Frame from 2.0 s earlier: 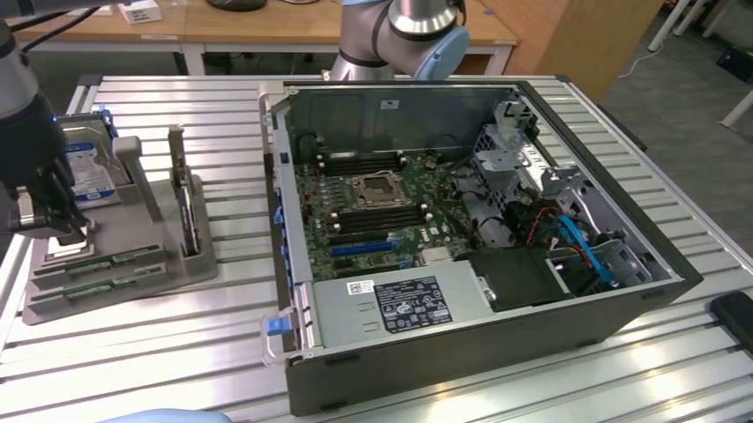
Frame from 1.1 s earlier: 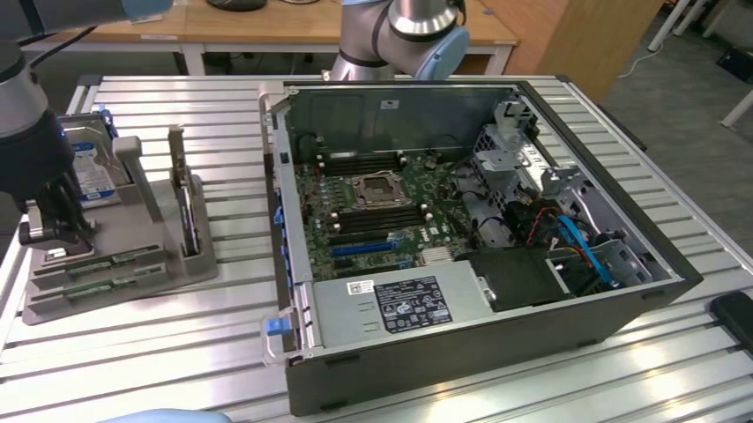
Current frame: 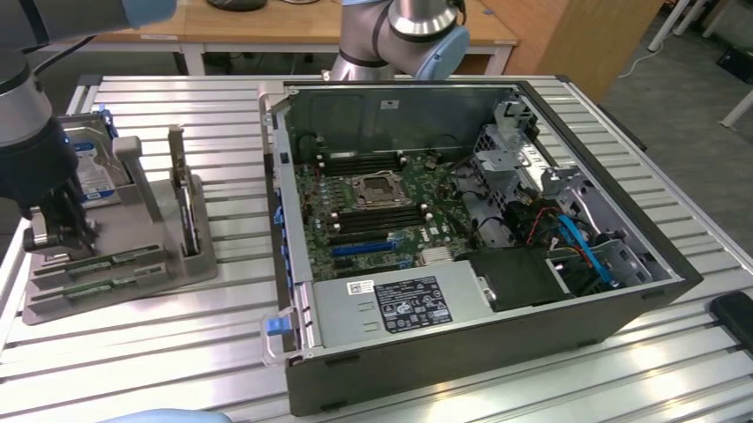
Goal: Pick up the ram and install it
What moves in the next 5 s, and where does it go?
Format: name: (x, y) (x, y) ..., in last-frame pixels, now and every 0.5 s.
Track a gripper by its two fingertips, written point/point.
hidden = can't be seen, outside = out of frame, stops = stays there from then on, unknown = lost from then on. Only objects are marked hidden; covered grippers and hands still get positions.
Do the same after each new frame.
gripper: (82, 243)/(81, 256) (84, 247)/(83, 260) (83, 256)/(82, 270) (85, 262)/(84, 276) (87, 265)/(86, 279) (89, 268)/(88, 281) (92, 270)/(91, 284) (96, 272)/(95, 286) (98, 274)/(97, 287) stops

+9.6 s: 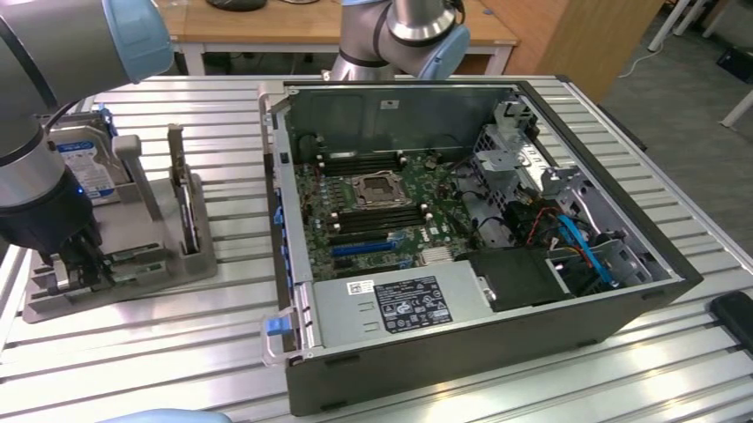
green RAM stick: (99, 286) (98, 284) (98, 283) (97, 281) (96, 280) (93, 275) (89, 270) (86, 266) (81, 260) (77, 255) (73, 250)
gripper: (101, 283)/(101, 286) (101, 283)/(101, 286) (101, 283)/(101, 286) (101, 283)/(101, 285) (99, 280)/(98, 282) (95, 275)/(95, 278) (92, 270)/(91, 273) (87, 265)/(87, 268) (83, 260)/(83, 262) (79, 255)/(79, 257) (75, 249)/(75, 251)

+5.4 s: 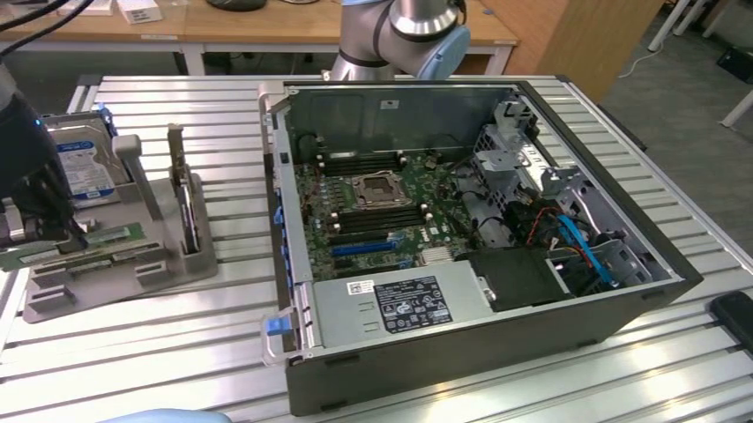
green RAM stick: (71, 247) (68, 243) (66, 241) (65, 239) (61, 234) (58, 230) (54, 226) (51, 221) (47, 216) (43, 211) (39, 205)
gripper: (72, 245)/(72, 248) (69, 241)/(69, 244) (68, 240)/(68, 243) (67, 239)/(66, 241) (65, 236)/(64, 238) (61, 231)/(60, 234) (57, 226)/(56, 228) (52, 220)/(51, 222) (48, 214)/(47, 217) (43, 208)/(42, 211) (39, 203)/(38, 206)

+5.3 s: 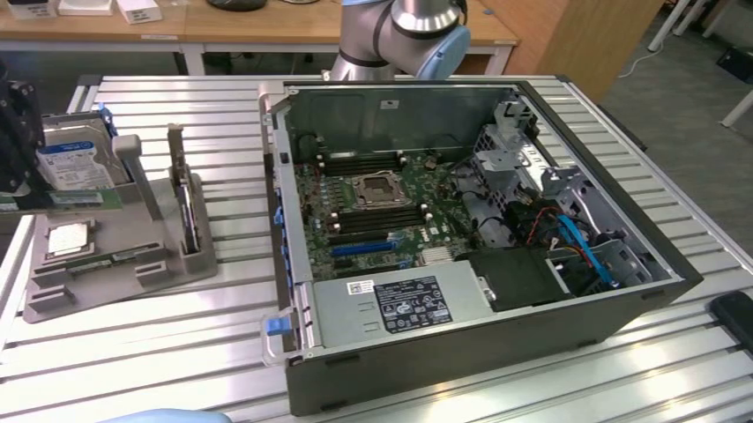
green RAM stick: (36, 202) (36, 202) (36, 202) (36, 202) (36, 202) (36, 202) (33, 198) (28, 193) (21, 186) (15, 180) (8, 174)
gripper: (38, 202)/(36, 204) (36, 202)/(35, 205) (36, 202)/(35, 205) (36, 202)/(35, 205) (37, 202)/(35, 205) (37, 202)/(35, 204) (34, 198)/(33, 201) (30, 192)/(28, 195) (24, 184)/(22, 187) (18, 177)/(16, 179) (19, 174)/(18, 177)

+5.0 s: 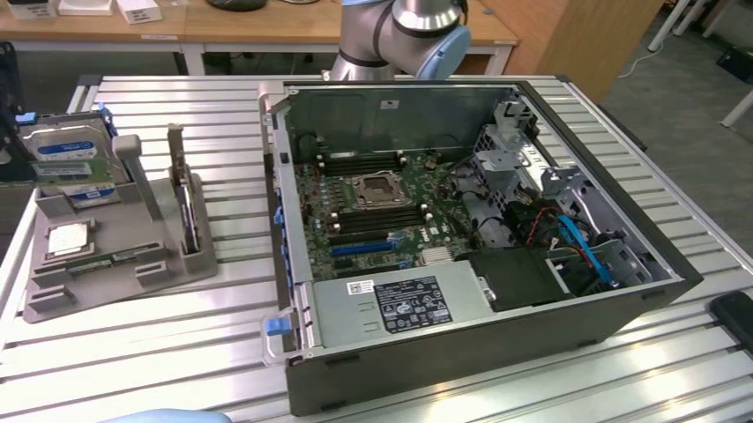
green RAM stick: (8, 174) (25, 173) (42, 173) (59, 172) (76, 171) (94, 169) (113, 168) (133, 167) (153, 166) (175, 165) (196, 163)
gripper: (19, 174)/(18, 177) (23, 174)/(22, 176) (43, 172)/(42, 175) (63, 171)/(62, 174) (81, 170)/(80, 172) (98, 169)/(97, 171) (116, 168)/(115, 170) (136, 166)/(135, 169) (156, 165)/(155, 168) (177, 164)/(177, 166) (198, 163)/(198, 165)

